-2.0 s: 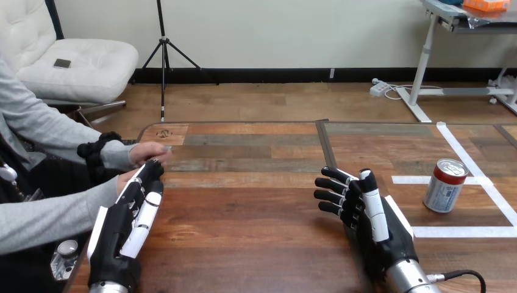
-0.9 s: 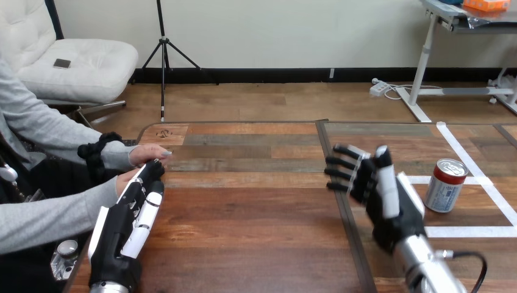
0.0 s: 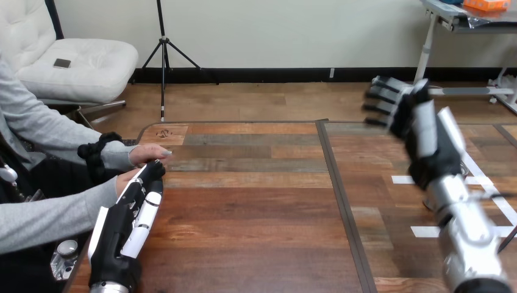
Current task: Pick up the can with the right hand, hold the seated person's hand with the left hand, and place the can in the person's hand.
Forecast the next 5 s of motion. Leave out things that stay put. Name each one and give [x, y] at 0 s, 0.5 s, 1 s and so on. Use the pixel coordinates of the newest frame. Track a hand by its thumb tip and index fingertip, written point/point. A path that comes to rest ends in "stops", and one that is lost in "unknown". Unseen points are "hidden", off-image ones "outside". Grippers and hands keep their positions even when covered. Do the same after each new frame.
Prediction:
left robot hand: [158, 182]/[158, 161] [160, 181]/[160, 161] [161, 180]/[162, 161] [162, 180]/[164, 160] [163, 181]/[164, 161] [165, 181]/[167, 161] stops
right robot hand: [423, 81]/[373, 80] [443, 51]/[397, 55] [448, 52]/[413, 58] [452, 61]/[425, 69] [463, 67]/[448, 77] [469, 74]/[459, 86] [466, 82]/[465, 94] [451, 95]/[470, 106] [432, 113]/[470, 117] [422, 130]/[468, 128] [414, 146]/[464, 137]

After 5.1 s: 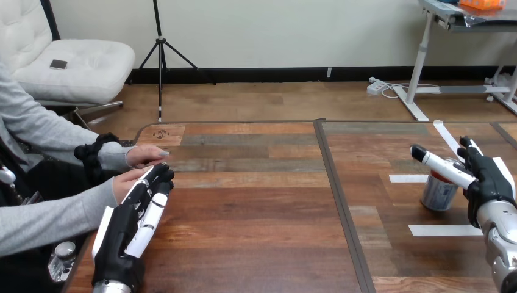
red and silver can: [443, 185] [443, 185] [443, 185] [440, 186] [433, 188] [429, 191] stops
right robot hand: [413, 149]/[463, 139] [408, 159]/[461, 143] [408, 170]/[453, 151] [409, 174]/[445, 155] [412, 173]/[441, 158] [412, 174]/[438, 161] [412, 172]/[436, 163] [412, 172]/[436, 163] [411, 172]/[436, 164] [409, 173]/[434, 164] [407, 174]/[431, 164]

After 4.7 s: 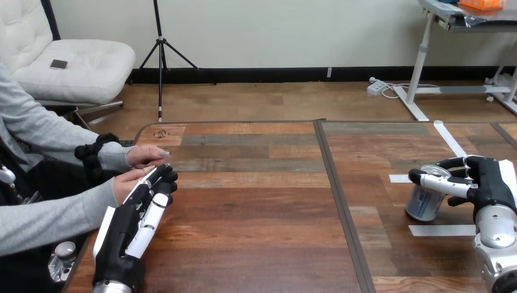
red and silver can: [428, 193] [425, 193] [420, 193] [417, 193] [416, 193] [416, 193] [416, 193] [416, 193] [414, 194] stops
right robot hand: [409, 173]/[434, 164] [406, 175]/[430, 164] [400, 178]/[425, 164] [396, 183]/[422, 165] [392, 186]/[420, 166] [392, 186]/[420, 166] [392, 187]/[420, 166] [394, 186]/[421, 166] [392, 185]/[420, 167] [389, 187]/[417, 166] [387, 186]/[415, 164]

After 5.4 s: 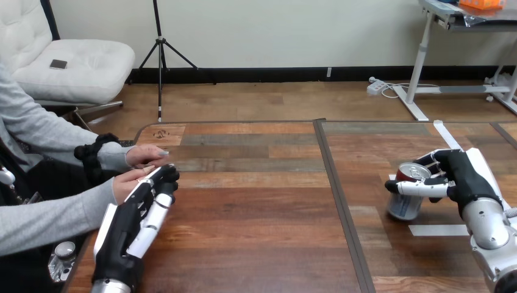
red and silver can: [409, 192] [410, 187] [408, 184] [404, 177] stops
left robot hand: [174, 184]/[174, 166] [184, 197]/[182, 169] [181, 191]/[165, 143] [172, 174]/[146, 108] [168, 188]/[149, 117] [167, 209]/[157, 138] [164, 231]/[163, 162] [155, 234]/[156, 168] [142, 235]/[147, 169] [128, 237]/[138, 170] [119, 239]/[129, 172]
right robot hand: [385, 185]/[413, 163] [387, 180]/[413, 157] [384, 178]/[410, 154] [381, 173]/[406, 147] [379, 172]/[405, 145] stops
human hand (with ring) on the right: [154, 167]/[150, 178] [154, 167]/[150, 178] [156, 167]/[153, 178] [157, 167]/[153, 178] [156, 167]/[153, 178] [155, 167]/[153, 178] [156, 167]/[153, 179] [157, 168]/[153, 180] [158, 169]/[156, 182] [160, 171]/[159, 186] [167, 175]/[164, 190]

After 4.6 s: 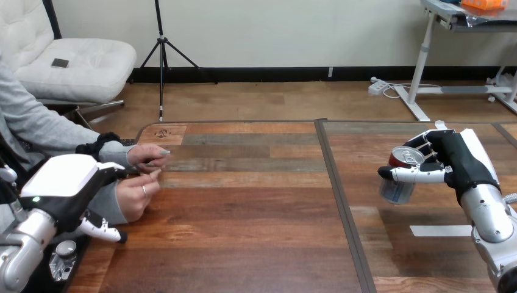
left robot hand: [125, 238]/[136, 171] [118, 239]/[127, 172] [111, 240]/[118, 173] [109, 235]/[114, 170] [111, 240]/[116, 172] [110, 240]/[115, 173] [113, 241]/[118, 176] [117, 243]/[121, 180] [120, 244]/[124, 183] [122, 244]/[127, 184] [123, 244]/[130, 185]
human hand (with ring) on the right: [161, 171]/[159, 186] [168, 176]/[166, 191] [175, 182]/[172, 195] [187, 180]/[184, 193] [198, 191]/[193, 202] [204, 191]/[198, 202] [207, 193]/[200, 204] [209, 195]/[202, 206] [212, 197]/[204, 207] stops

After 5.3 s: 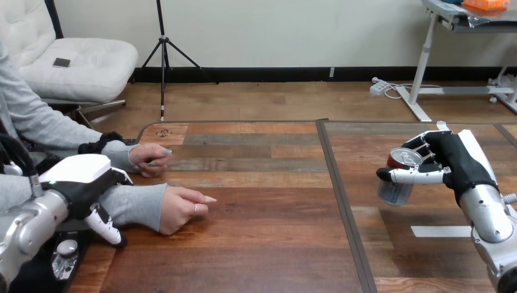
left robot hand: [124, 244]/[132, 185] [124, 244]/[134, 183] [125, 243]/[135, 181] [126, 242]/[136, 181] [129, 239]/[136, 181] [131, 235]/[136, 181] [133, 232]/[136, 180] [134, 229]/[135, 179] [134, 227]/[134, 178] stops
human hand (with ring) on the right: [217, 200]/[208, 210] [217, 199]/[209, 209] [218, 199]/[210, 208] [220, 201]/[211, 210] [218, 199]/[211, 208] [219, 198]/[211, 208] [218, 196]/[211, 207] [218, 194]/[212, 205] [219, 190]/[216, 203] [219, 186]/[221, 200] [217, 181]/[226, 197]

